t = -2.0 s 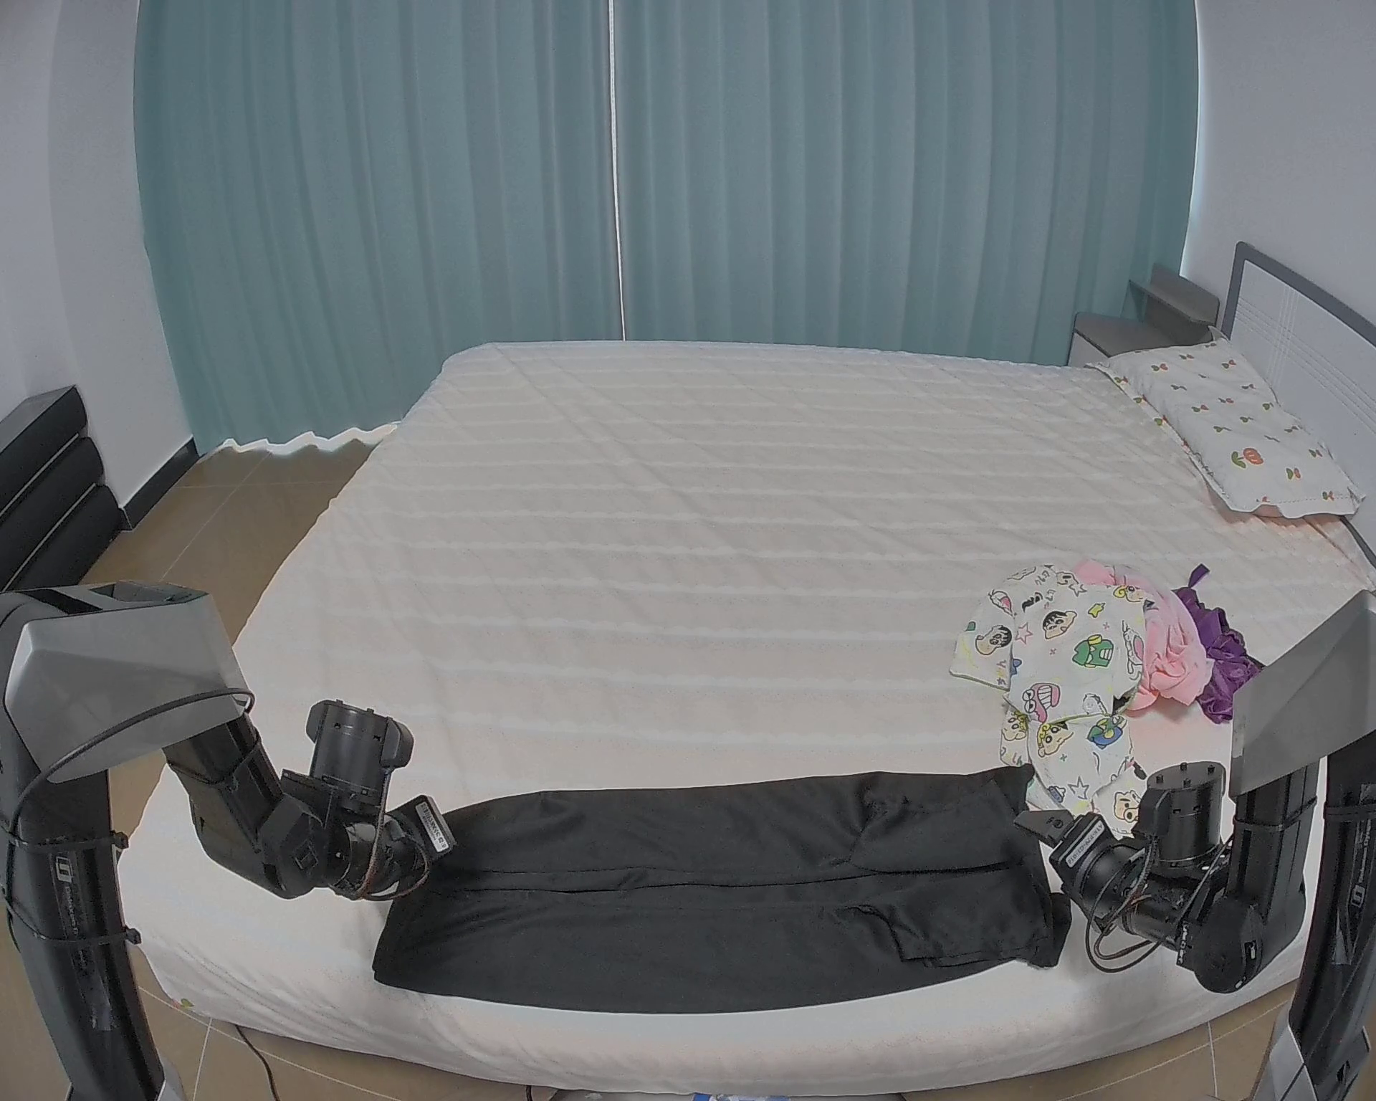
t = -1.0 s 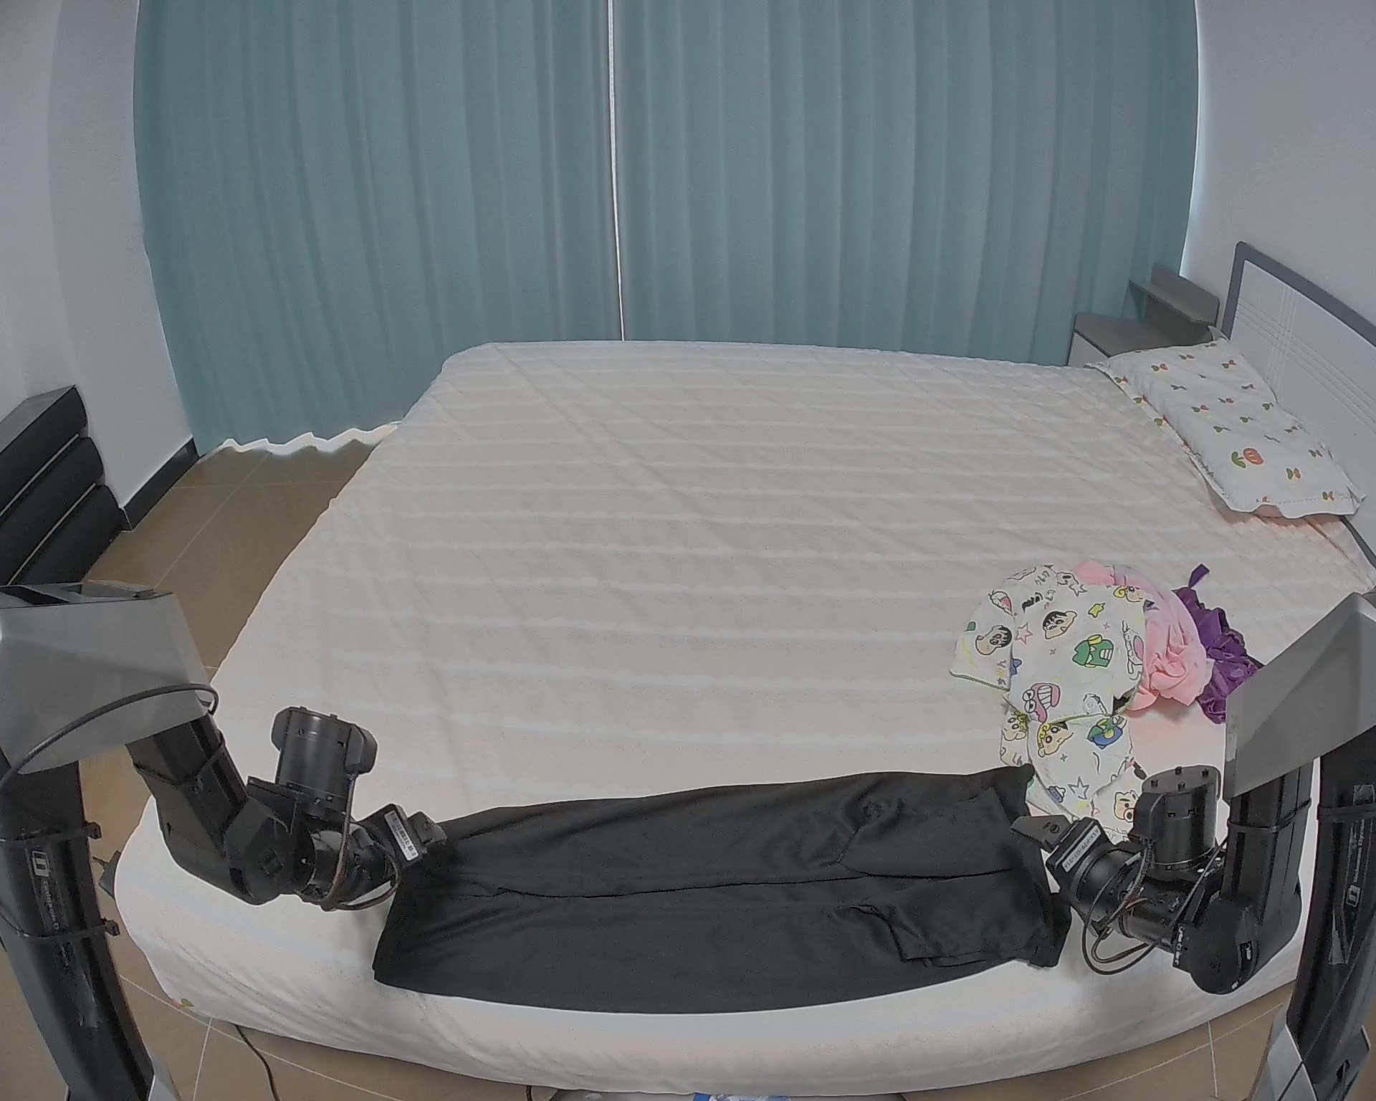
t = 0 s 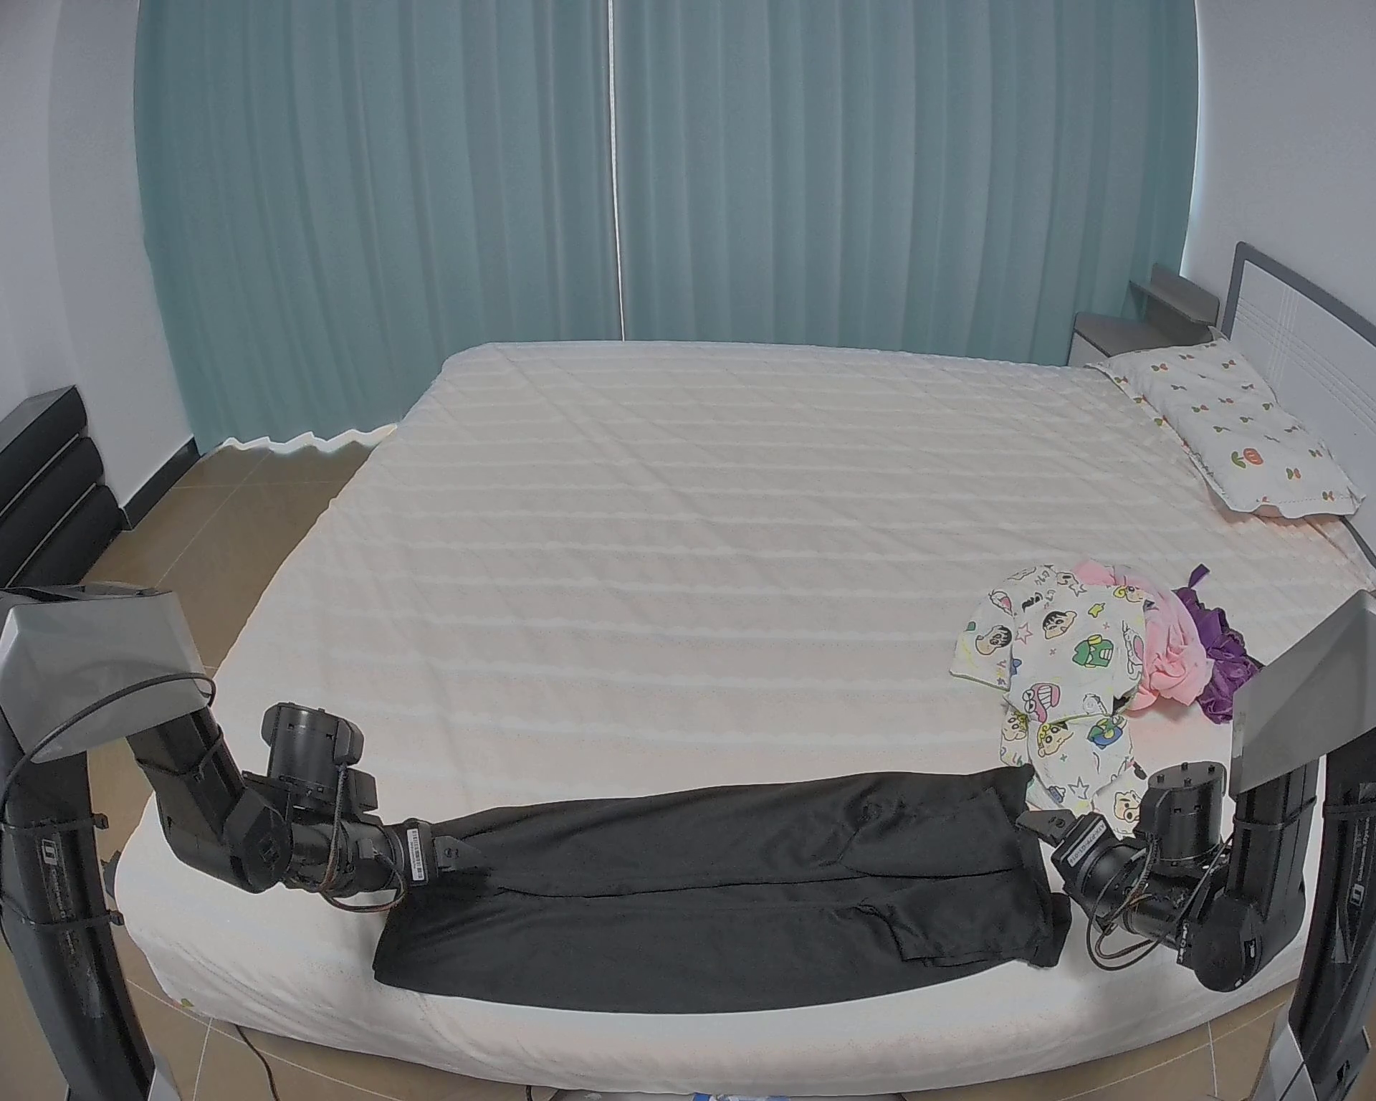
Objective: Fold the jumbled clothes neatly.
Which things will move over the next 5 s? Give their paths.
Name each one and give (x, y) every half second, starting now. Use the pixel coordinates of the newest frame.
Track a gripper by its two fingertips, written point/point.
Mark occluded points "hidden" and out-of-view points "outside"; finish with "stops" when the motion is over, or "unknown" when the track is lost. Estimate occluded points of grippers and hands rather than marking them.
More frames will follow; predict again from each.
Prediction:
black trousers: (727, 892) (727, 892) (727, 892) (741, 886) (750, 883) (742, 888) (746, 889) (743, 890) (717, 889) (695, 893) (698, 894)
robot's left gripper: (396, 868)/(479, 859) (396, 874)/(481, 873) (435, 880)/(441, 880) (434, 876)/(440, 876) (433, 862)/(439, 862) (436, 845)/(442, 844) (477, 836)/(484, 835) (517, 841)/(524, 841) (531, 835)/(538, 835) (533, 828)/(540, 828) (558, 833)/(565, 833)

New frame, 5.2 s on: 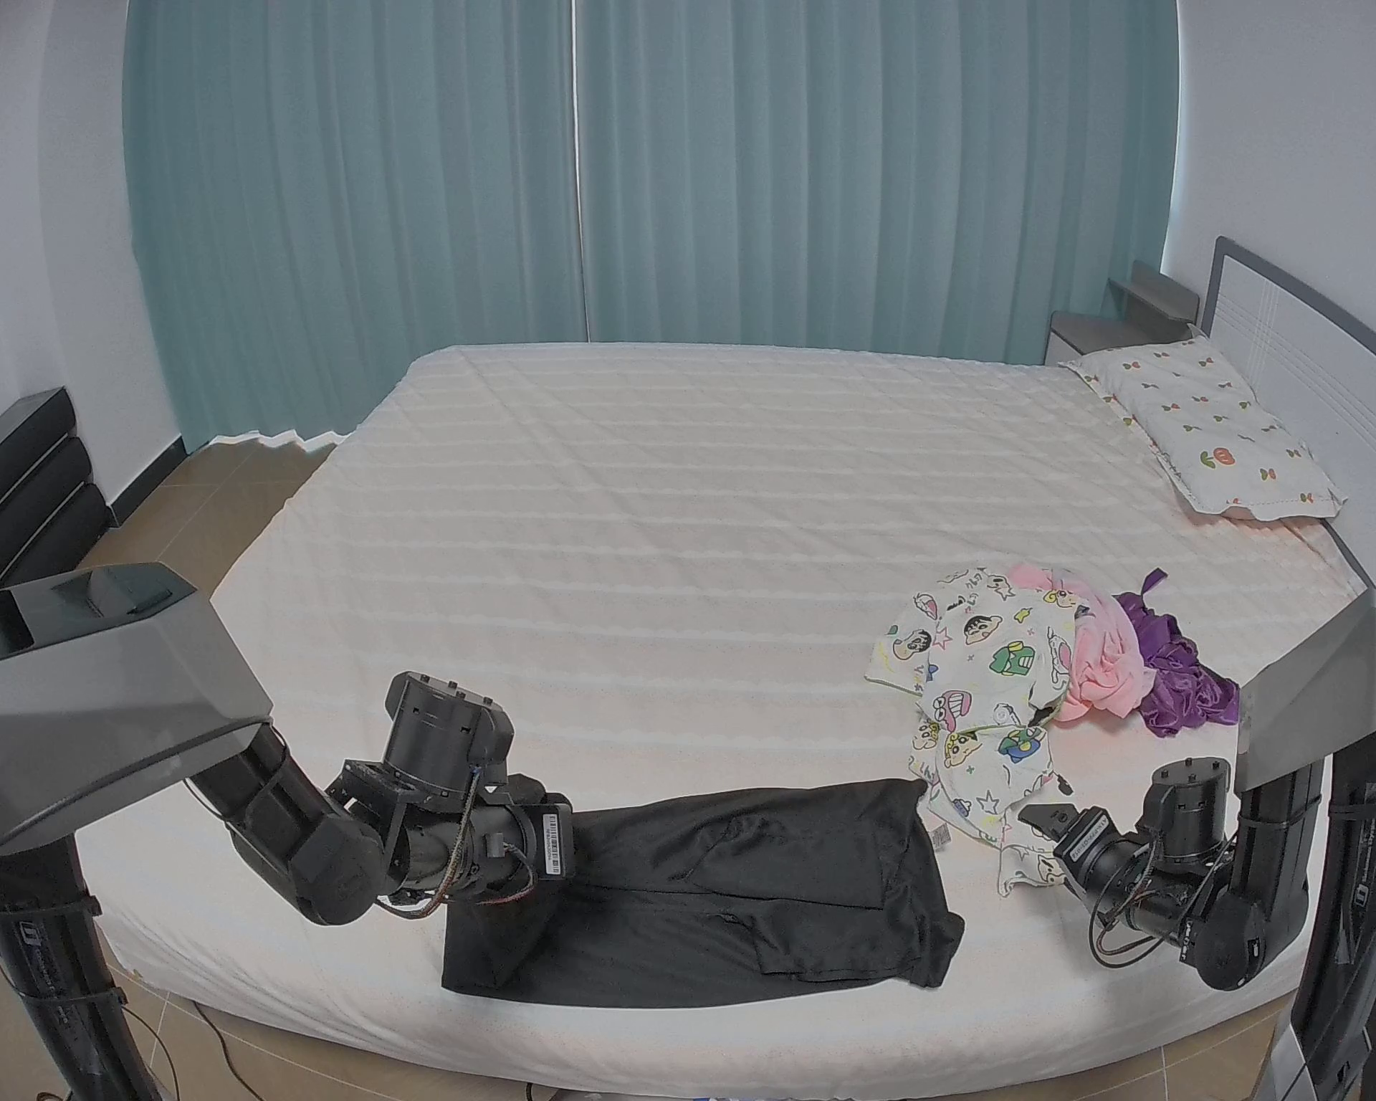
black trousers: (699, 895) (699, 860) (701, 834) (661, 834) (608, 837) (546, 841) (559, 845) (559, 843) (568, 845) (655, 847) (732, 853)
robot's left gripper: (558, 833)/(565, 833) (557, 832)/(564, 832) (566, 807)/(574, 807) (603, 804)/(611, 804) (657, 771)/(665, 770) (666, 776)/(689, 772) (588, 776)/(684, 733) (443, 795)/(512, 724) (398, 793)/(455, 717) (387, 793)/(441, 715) (391, 794)/(444, 718)
robot's right gripper: (1028, 809)/(1069, 874) (1028, 808)/(1069, 873) (1028, 807)/(1069, 872) (1027, 805)/(1069, 871) (1027, 806)/(1069, 871) (1026, 807)/(1068, 872) (1026, 811)/(1068, 876) (1018, 804)/(1063, 866) (980, 804)/(1037, 853) (985, 776)/(1040, 826) (927, 798)/(992, 839)

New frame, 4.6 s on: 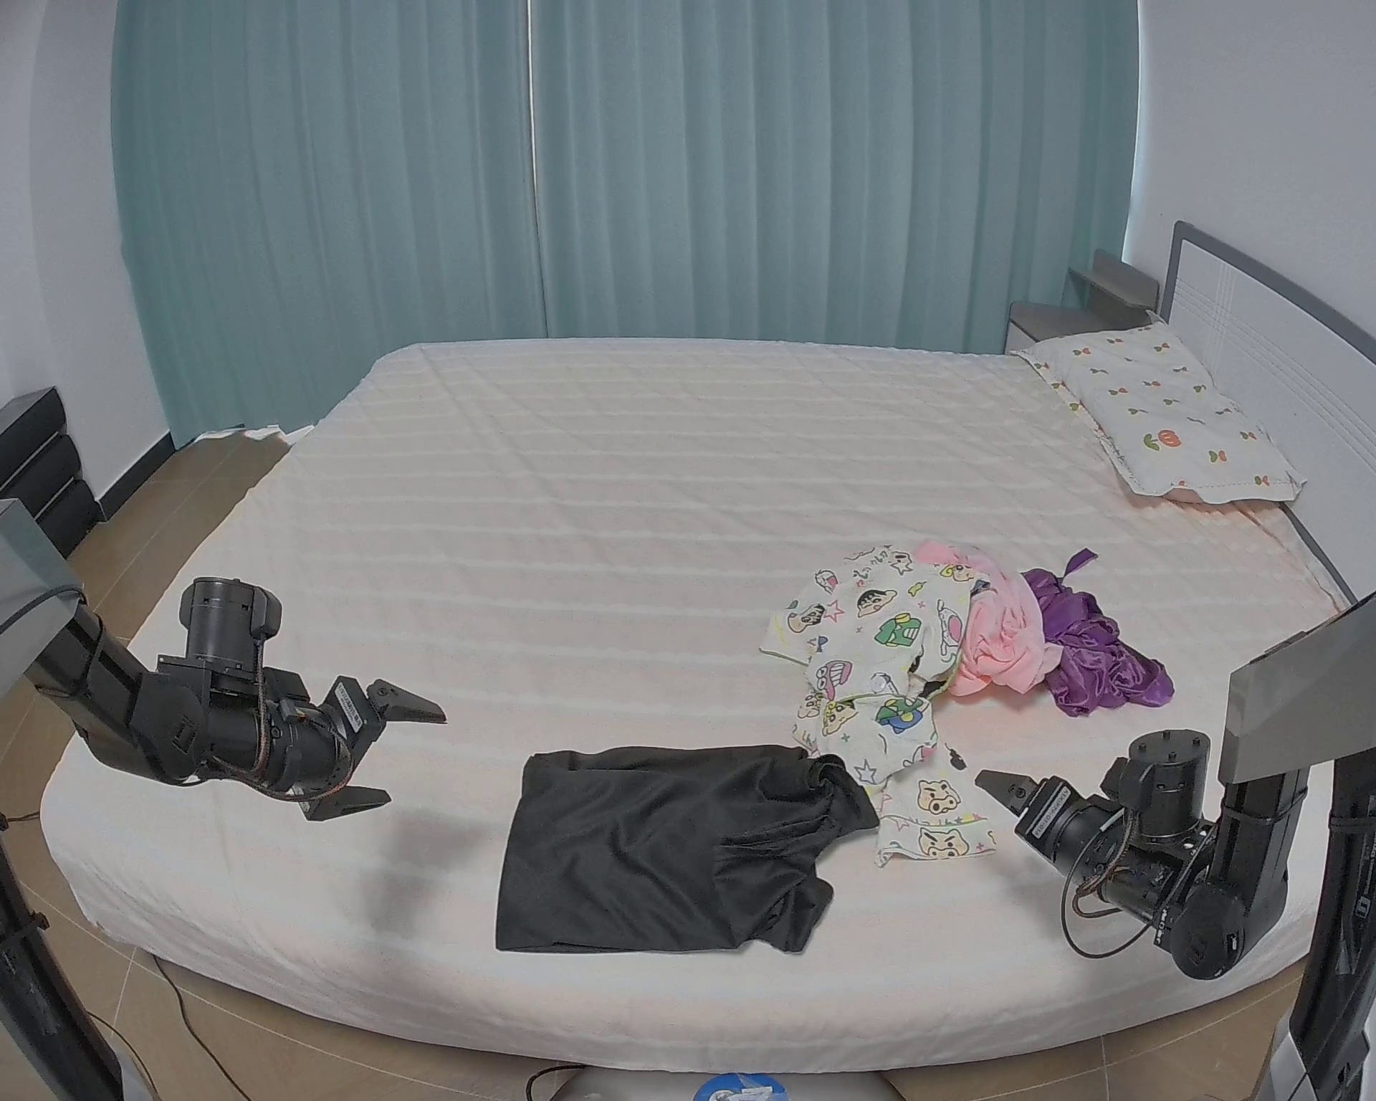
black trousers: (673, 847) (747, 855) (776, 861) (776, 862) (777, 862) (780, 862) (784, 862) (785, 862) stops
robot's left gripper: (387, 793)/(440, 716) (393, 797)/(445, 720) (400, 808)/(452, 734) stops
robot's right gripper: (984, 768)/(1039, 818) (907, 816)/(977, 854) (841, 840)/(931, 857) (852, 851)/(887, 851) (927, 876)/(933, 876) (925, 861)/(1012, 864) (924, 765)/(1001, 794) (920, 753)/(929, 756) (948, 726)/(953, 730) (933, 720)/(996, 767) (919, 837)/(990, 869)

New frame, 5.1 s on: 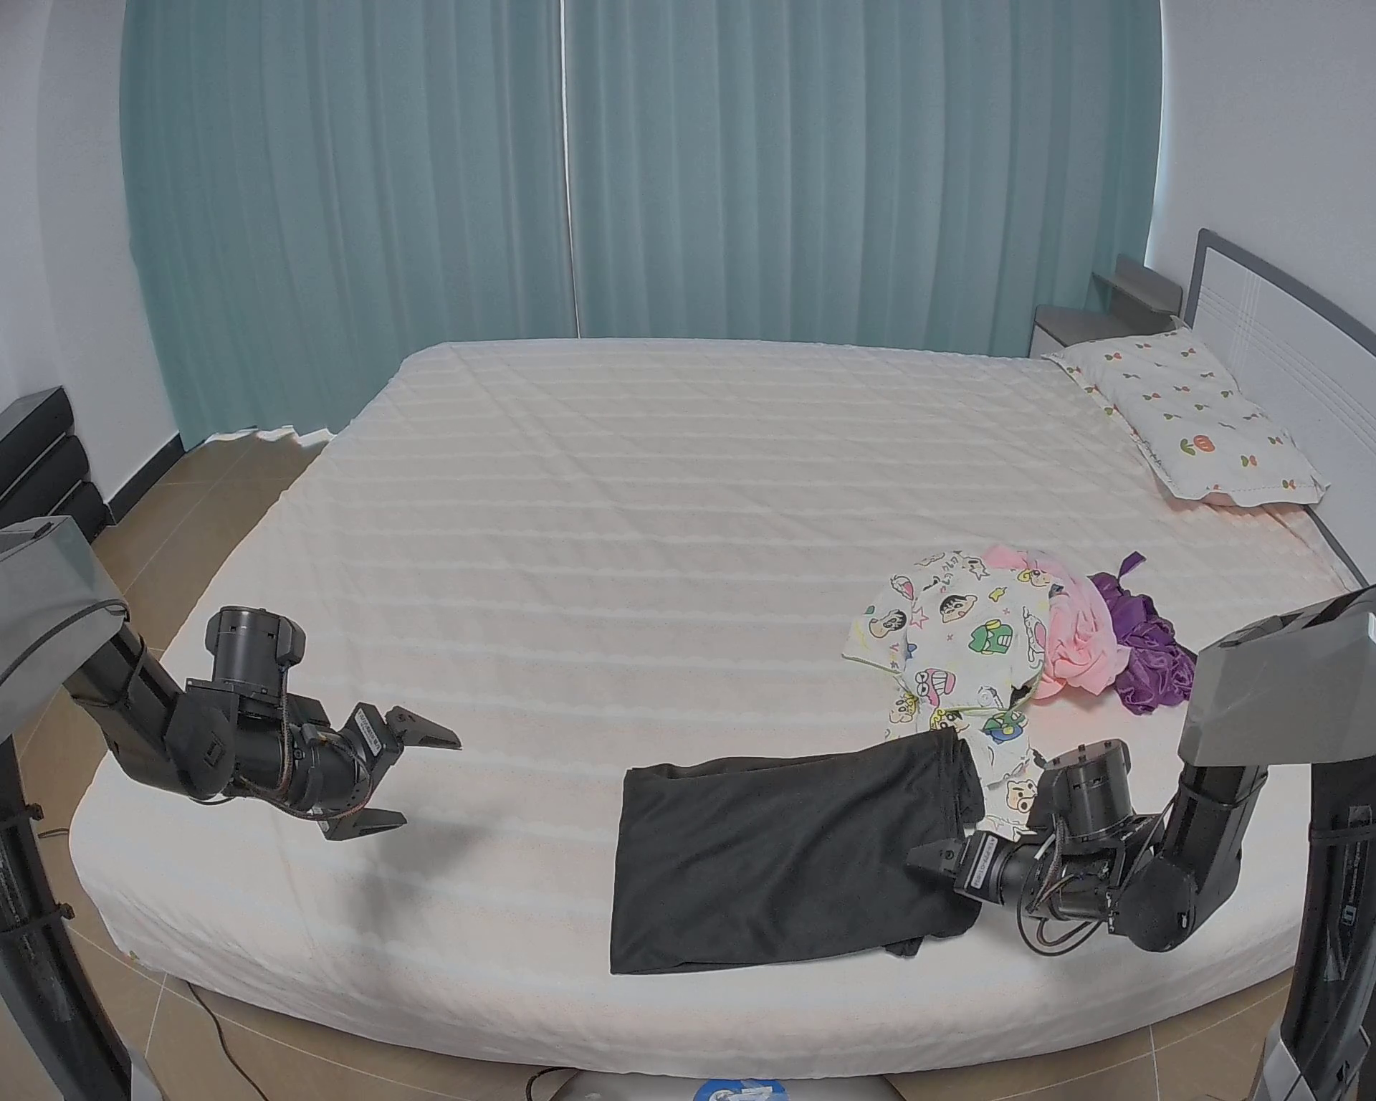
black trousers: (793, 856) (798, 857) (800, 858) (800, 858) (800, 858) (800, 858) (800, 858) (787, 858) (737, 861) (639, 856) (517, 845)
robot's left gripper: (404, 816)/(456, 742) (404, 816)/(456, 742) (417, 822)/(473, 750) (541, 823)/(627, 778) (593, 833)/(685, 812) (617, 855)/(711, 844) (657, 862)/(668, 861) (635, 855)/(641, 854) (561, 832)/(567, 831) (448, 804)/(452, 801) (333, 786)/(337, 784)
robot's right gripper: (914, 855)/(985, 884) (964, 898)/(968, 899) (940, 880)/(1004, 909) (965, 839)/(1020, 887) stops

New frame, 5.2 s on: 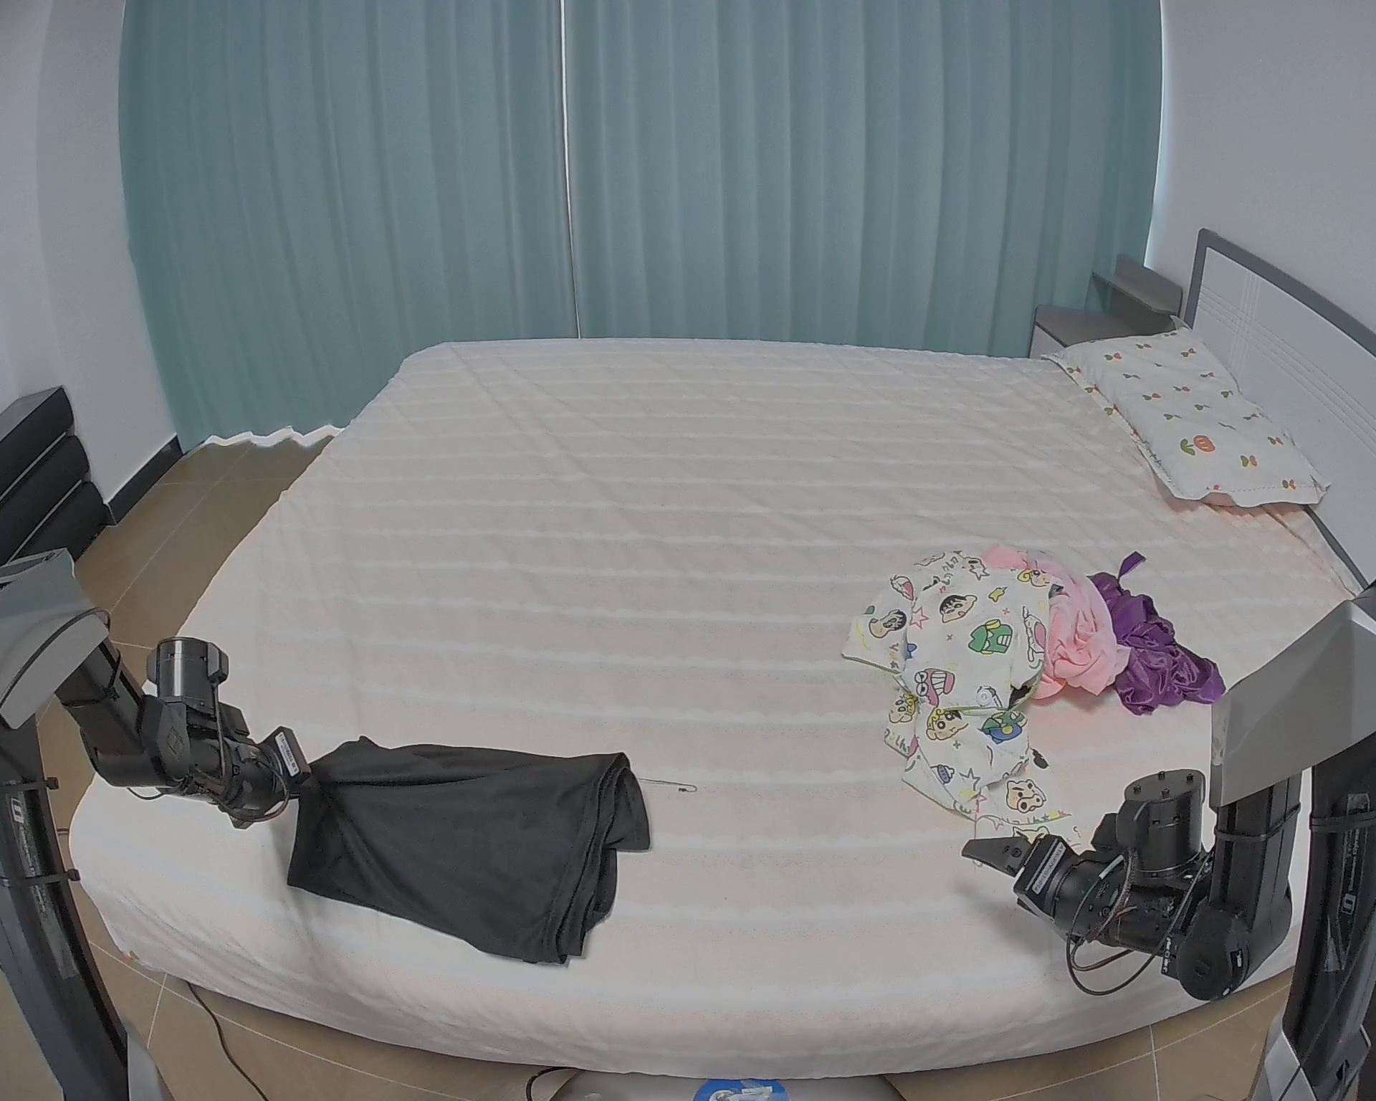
robot's left gripper: (309, 786)/(313, 783) (291, 784)/(295, 781) (266, 809)/(319, 760) (236, 799)/(286, 744) (197, 750)/(238, 684) (186, 758)/(222, 701) (269, 964)/(293, 1031) (280, 1053)/outside (204, 979)/(288, 1095) (18, 859)/(92, 941) (62, 915)/(158, 966)
robot's right gripper: (971, 843)/(1023, 893) (971, 842)/(1023, 893) (975, 837)/(1027, 888) (1038, 750)/(1082, 809) (1148, 688)/(1188, 746) (1243, 785)/(1284, 815) (1295, 899)/(1341, 880) (1284, 940)/(1355, 885) stops

